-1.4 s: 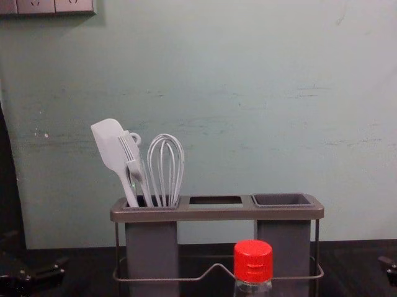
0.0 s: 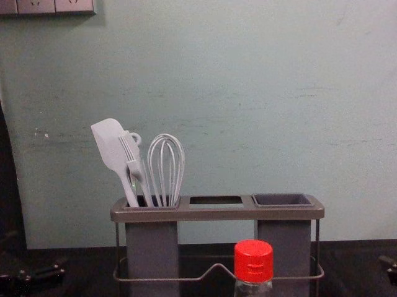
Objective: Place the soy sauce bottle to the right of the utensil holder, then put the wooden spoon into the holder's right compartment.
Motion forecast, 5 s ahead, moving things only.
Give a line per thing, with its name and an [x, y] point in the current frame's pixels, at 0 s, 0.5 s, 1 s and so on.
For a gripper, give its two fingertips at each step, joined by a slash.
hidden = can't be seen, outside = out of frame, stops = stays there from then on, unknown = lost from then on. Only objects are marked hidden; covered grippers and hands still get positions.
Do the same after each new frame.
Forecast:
soy sauce bottle with red cap: [253, 272] [253, 272] [253, 272] [253, 272] [253, 272] [253, 272] [253, 272] [253, 272] [253, 273] [288, 268] [333, 261]
robot's right gripper: [386, 264]/outside outside outside outside/[351, 277] outside/[310, 259] [218, 281]/[279, 247] [207, 275]/[268, 244] [205, 272]/[264, 242] [220, 267]/[255, 250] [235, 238]/[260, 227] [312, 198]/[335, 190]

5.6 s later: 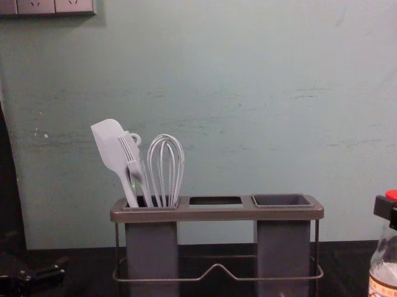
soy sauce bottle with red cap: [387, 254] [363, 244] [352, 246] [346, 245] [345, 247] [344, 248] stops
robot's right gripper: [380, 206]/outside [351, 192]/[368, 187] [340, 194]/[356, 190] [335, 193]/[351, 189] [334, 193]/[350, 189] [336, 197]/[352, 193] [333, 189]/[364, 182] [338, 153]/[386, 143] [291, 237]/[344, 216] [274, 280]/[328, 257] [274, 281]/[327, 258]

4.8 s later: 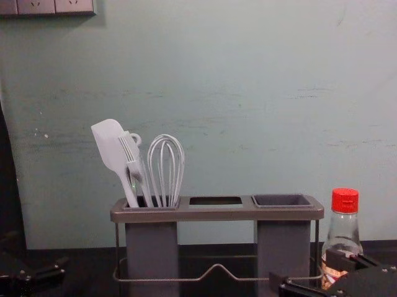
robot's right gripper: [274, 281]/[327, 258] outside/[315, 291] outside outside outside outside outside outside outside outside outside

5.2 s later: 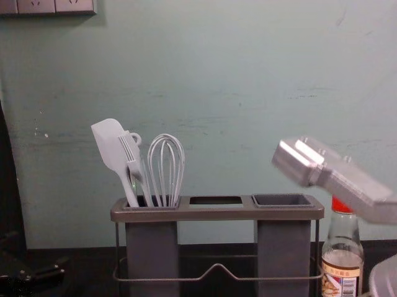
wooden spoon: hidden [330, 277] [348, 187] [361, 143] [362, 138] [354, 126] [308, 97] [279, 85] [268, 87] [267, 118] [275, 155]
robot's right gripper: outside outside/[336, 292] [303, 180]/[353, 154] [315, 123]/[371, 97] [314, 123]/[370, 97] [305, 89]/[357, 69] [263, 53]/[302, 41] [240, 41]/[276, 32] [237, 42]/[275, 37] [240, 71]/[278, 69] [247, 108]/[285, 104]

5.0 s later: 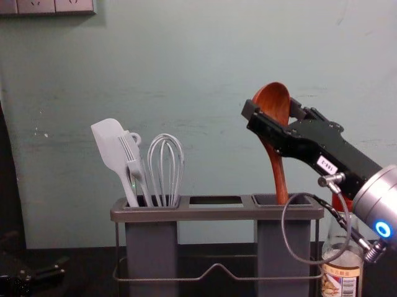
wooden spoon: [275, 155] [276, 169] [275, 180] [273, 193] [267, 203] stops
robot's right gripper: [247, 108]/[285, 104] [247, 123]/[284, 118] [246, 128]/[284, 123] [245, 132]/[283, 126] [242, 112]/[288, 104] [279, 43]/[328, 33] [345, 44]/[394, 31] [384, 114]/outside [393, 207]/outside [380, 233]/outside [378, 231]/outside

